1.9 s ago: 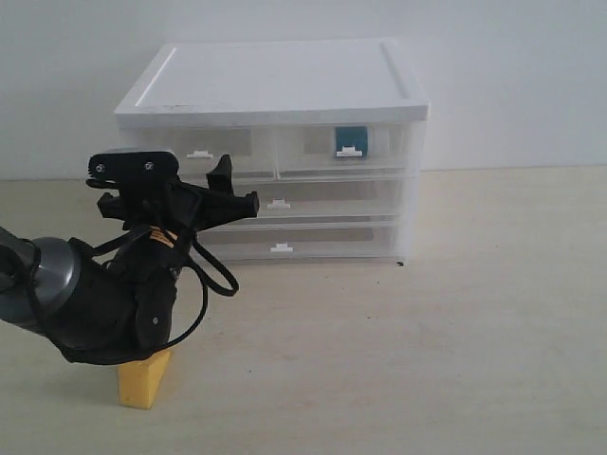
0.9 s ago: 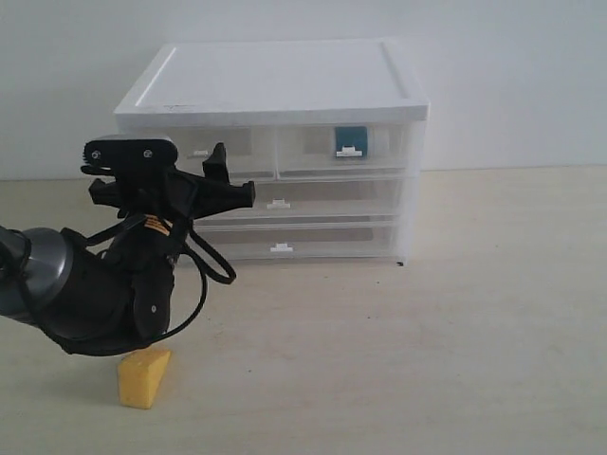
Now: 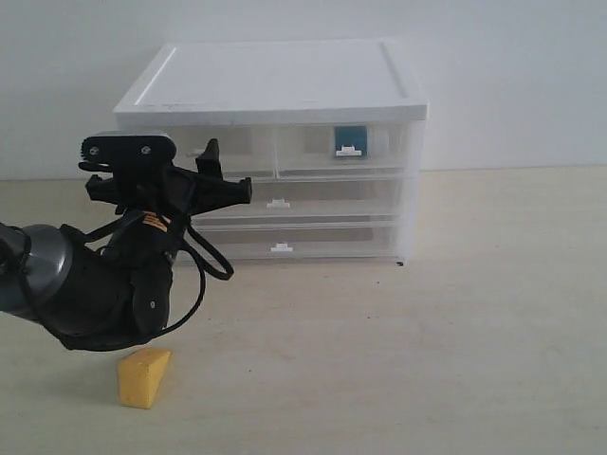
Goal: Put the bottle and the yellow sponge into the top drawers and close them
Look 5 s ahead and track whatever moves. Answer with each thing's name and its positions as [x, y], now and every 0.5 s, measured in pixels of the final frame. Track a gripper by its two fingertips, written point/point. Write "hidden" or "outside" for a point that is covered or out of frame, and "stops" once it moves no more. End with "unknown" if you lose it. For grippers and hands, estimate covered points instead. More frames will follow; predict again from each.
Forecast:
small clear plastic drawer: [207, 146] [202, 151] [190, 164] [184, 176] [185, 181] [185, 183] [183, 186] stops
robot's left gripper: [166, 143]/[213, 143] [181, 147]/[208, 148] [167, 175]/[196, 177] [161, 191]/[192, 192] [163, 199]/[195, 201] [164, 201]/[196, 203] [164, 202]/[196, 204] [157, 238]/[234, 243] [155, 286]/[225, 321] [238, 422]/outside [75, 418]/[122, 451]

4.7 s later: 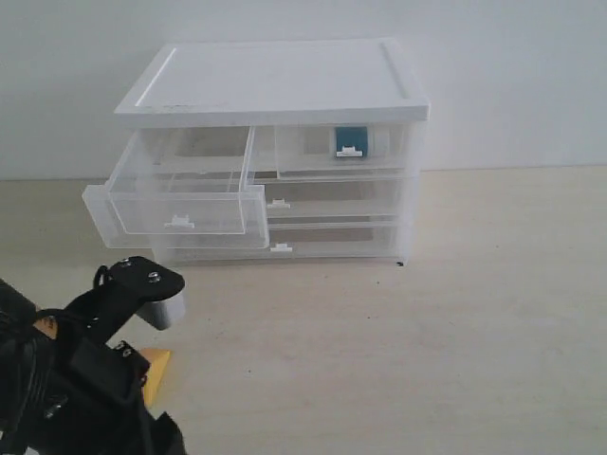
yellow wedge sponge: [143, 377] hidden hidden [143, 377] [147, 375] [166, 366] [184, 357] [208, 290] [235, 185] [211, 148] [175, 128]
robot's left gripper: [170, 449]/outside [71, 368]/[134, 402] [112, 356]/[180, 385] [118, 360]/[182, 380] [127, 366]/[186, 385] [123, 368]/[168, 379] [137, 359]/[166, 373] [206, 339]/[224, 376] [225, 166]/[253, 202] [143, 88]/[160, 128] [159, 110]/[167, 140]

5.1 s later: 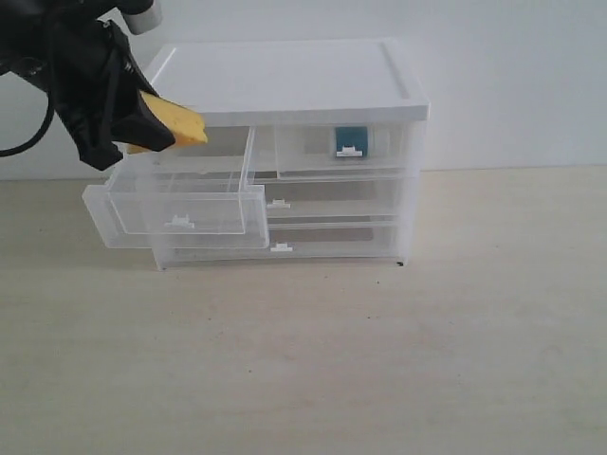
yellow wedge sponge: [168, 124] [183, 143] [199, 163] [205, 173] [202, 174] [202, 174] [202, 174] [202, 174] [203, 166] [206, 156] [209, 150]
small clear plastic drawer: [181, 190] [181, 190] [181, 190] [181, 190] [181, 190] [181, 190] [181, 190] [181, 190] [183, 182] [190, 171] [196, 165]
robot's left gripper: [156, 107]/[163, 137] [183, 134]/[182, 162] [196, 147]/[194, 175] [196, 135]/[195, 179] [169, 57]/[182, 95] [127, 138]/[128, 144] [136, 155]/[120, 197] [155, 160]/[142, 201] [162, 187]/[155, 210] [165, 174]/[164, 179] [171, 162]/[171, 166]

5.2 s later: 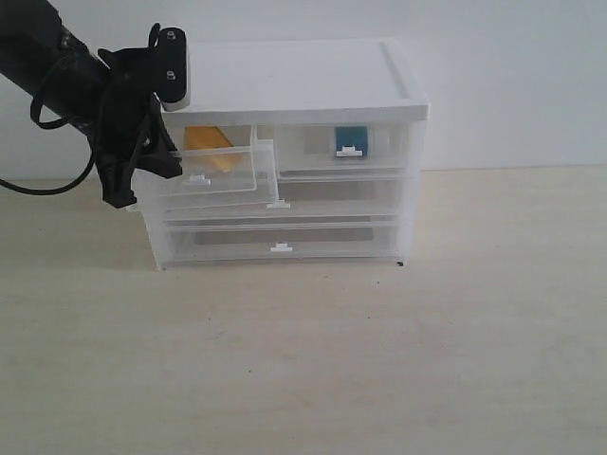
yellow wedge sponge: [211, 148] [213, 145] [213, 145] [215, 142] [216, 139] stops
small clear plastic drawer: [198, 162] [198, 157] [198, 157] [201, 153] [204, 149] stops
robot's left gripper: [172, 160]/[172, 165] [169, 128]/[172, 174] [142, 101]/[146, 129] [161, 169]/[161, 172] [179, 151]/[180, 154] [143, 120]/[145, 122] outside outside outside outside outside

